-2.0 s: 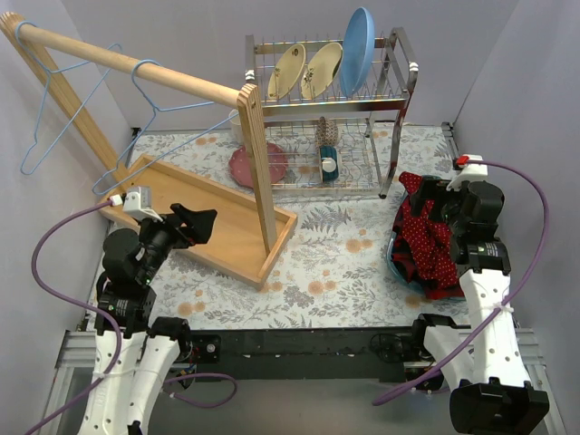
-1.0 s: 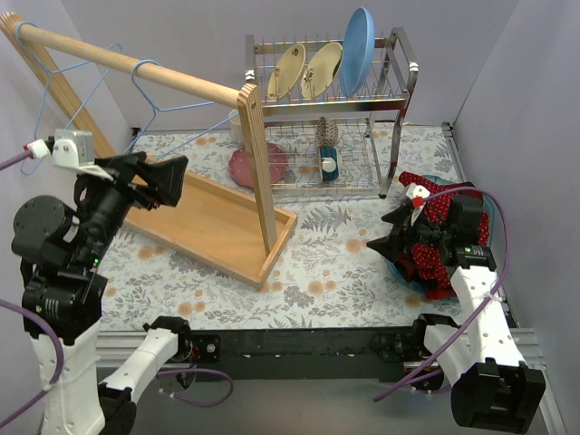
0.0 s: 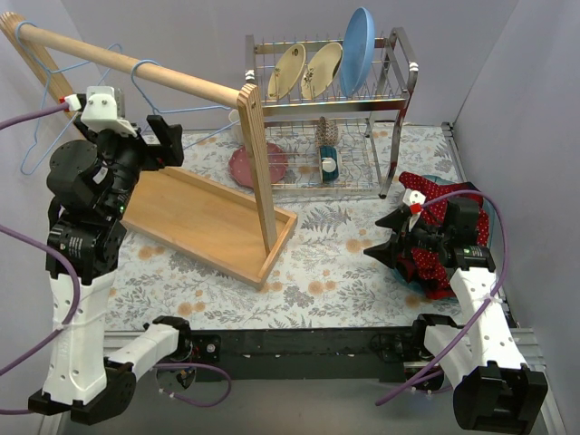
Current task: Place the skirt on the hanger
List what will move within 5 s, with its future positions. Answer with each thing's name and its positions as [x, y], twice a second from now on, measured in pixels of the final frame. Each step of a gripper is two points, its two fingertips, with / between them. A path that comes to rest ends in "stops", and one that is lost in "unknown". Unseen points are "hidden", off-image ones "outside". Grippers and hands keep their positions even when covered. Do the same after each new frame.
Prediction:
light blue wire hanger: [168, 130] [192, 115] [189, 121] [170, 136] [168, 141] [163, 141] [149, 137] [129, 166] [104, 200] [125, 152] [202, 118]
robot's left gripper: [137, 125]/[180, 125] [148, 128]/[185, 127] [153, 135]/[186, 136] [167, 140]/[194, 141] [162, 140]/[182, 138] [166, 139]/[169, 139] [157, 134]/[159, 134] [138, 157]/[140, 157] [123, 220]/[125, 220] [140, 187]/[142, 190] [222, 112]/[222, 113]
robot's right gripper: [364, 249]/[375, 223] [364, 249]/[375, 223] [364, 250]/[375, 224] [364, 251]/[374, 224] [364, 251]/[374, 224] [364, 251]/[374, 224] [364, 251]/[374, 224] [364, 251]/[374, 224] [364, 251]/[374, 224] [368, 245]/[381, 219] [407, 217]/[424, 206]

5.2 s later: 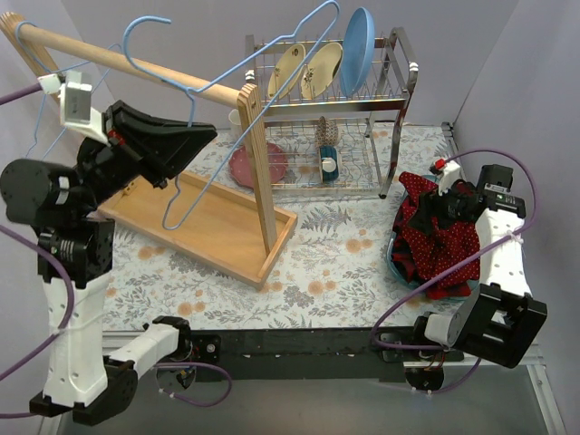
light blue wire hanger: [228, 106] [218, 127] [222, 129] [223, 130] [221, 130] [217, 130] [203, 131] [209, 142] [223, 157] [237, 172] [251, 186]
red polka-dot skirt: [441, 231] [441, 231] [441, 231] [440, 229] [423, 206] [401, 179] [375, 216] [342, 258] [334, 266] stops
robot's left gripper: [213, 126]/[214, 128] [202, 156]/[203, 158] [206, 157]/[207, 159] [205, 158]/[206, 160] [206, 158]/[207, 160] [204, 157]/[205, 159] [191, 160]/[192, 162] [195, 166]/[196, 168] [217, 182]/[218, 183] [227, 191]/[228, 193] [233, 200]/[233, 202]
robot's right gripper: [408, 222]/[425, 213] [417, 211]/[437, 202] [426, 207]/[440, 201] [432, 201]/[432, 201] [451, 127]/[451, 127] [420, 104]/[420, 104] [410, 116]/[410, 116] [337, 211]/[337, 211] [359, 213]/[359, 213] [380, 212]/[394, 203] [357, 266]/[357, 247]

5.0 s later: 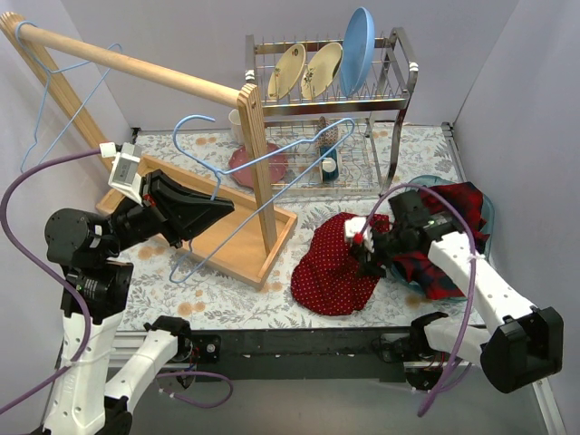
red polka-dot skirt: [337, 264] [337, 264] [335, 266] [323, 278] [313, 284] [315, 282] [318, 277] stops
robot's right gripper: [355, 273]/[354, 254] [353, 316]/[342, 297] [334, 309]/[334, 309] [262, 305]/[262, 305] [308, 288]/[300, 270] [360, 286]/[359, 281] [357, 247]/[359, 234] [374, 287]/[367, 269] [370, 280]/[363, 263] [366, 260]/[366, 260] [364, 220]/[364, 220]

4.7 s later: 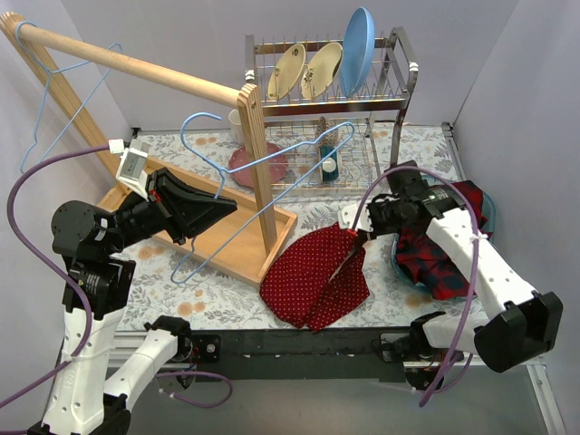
light blue wire hanger: [255, 188] [256, 188] [260, 196] [269, 209] [278, 238] [290, 273] [310, 290] [317, 284] [318, 277] [318, 280] [330, 272]
robot's left gripper: [236, 200]/[236, 202] [237, 200]/[237, 201] [242, 205]/[242, 207] [254, 220]/[254, 221] [263, 250]/[263, 250] [293, 288]/[294, 288] [310, 296]/[310, 296] [321, 285]/[322, 286] [316, 279]/[316, 279] [316, 286]/[317, 286] [332, 278]/[333, 278]
robot's right gripper: [363, 226]/[363, 226] [360, 225]/[360, 225] [370, 240]/[374, 217] [388, 237]/[396, 214] [410, 221]/[426, 205] [405, 212]/[421, 196] [382, 237]/[388, 217] [361, 277]/[359, 257] [359, 277]/[358, 257] [357, 276]/[355, 255] [357, 275]/[356, 253]

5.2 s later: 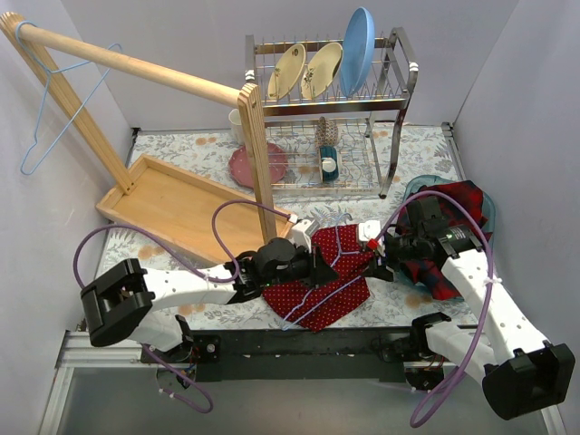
light blue wire hanger: [335, 269] [342, 275] [344, 272] [342, 271] [341, 274] [341, 275] [340, 274] [339, 274] [337, 275] [328, 274] [324, 276]
robot's left gripper: [338, 275]/[339, 276] [341, 280]/[342, 280] [341, 275]/[342, 276] [341, 273]/[342, 273] [338, 278]/[339, 278] [336, 278]/[337, 278] [335, 277]/[337, 277] [335, 277]/[336, 277] [330, 276]/[331, 276] [318, 274]/[320, 274] [306, 279]/[308, 279]
robot's right gripper: [360, 274]/[359, 251] [371, 284]/[368, 262] [366, 278]/[362, 258] [365, 275]/[361, 256] [363, 273]/[357, 253] [361, 275]/[356, 258] [361, 276]/[356, 260] [359, 264]/[358, 263] [360, 273]/[360, 273] [374, 277]/[374, 277] [378, 297]/[375, 282]

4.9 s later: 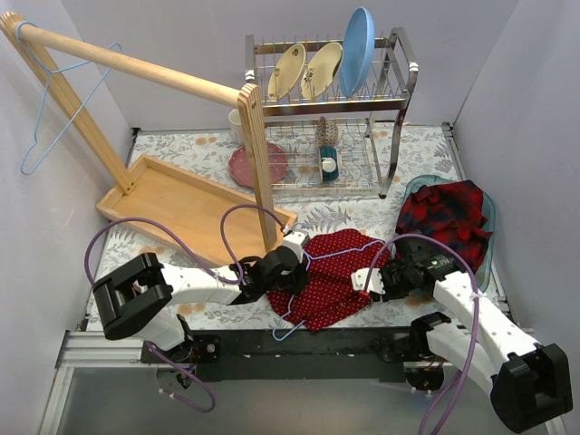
light blue wire hanger: [324, 276] [324, 276] [324, 276] [323, 278] [322, 278] [324, 274] [330, 262] [339, 242] [337, 241] [338, 225] [342, 203]
red polka-dot skirt: [328, 277] [328, 277] [328, 277] [328, 277] [328, 277] [329, 278] [333, 278] [341, 277] [343, 273] [339, 266] [333, 257]
robot's left gripper: [307, 279]/[308, 279] [307, 279]/[308, 279] [307, 279]/[309, 280] [306, 280]/[307, 281] [306, 280]/[307, 281] [305, 280]/[306, 280] [311, 263]/[313, 263] [321, 237]/[322, 237] [307, 236]/[309, 237] [313, 216]/[315, 217] [317, 196]/[319, 197]
robot's right gripper: [379, 294]/[377, 284] [350, 307]/[340, 286] [333, 318]/[323, 300] [327, 309]/[322, 298] [326, 304]/[326, 304] [332, 298]/[332, 298] [350, 295]/[350, 295] [363, 290]/[363, 290] [380, 277]/[380, 277] [372, 294]/[372, 294] [369, 322]/[360, 304]

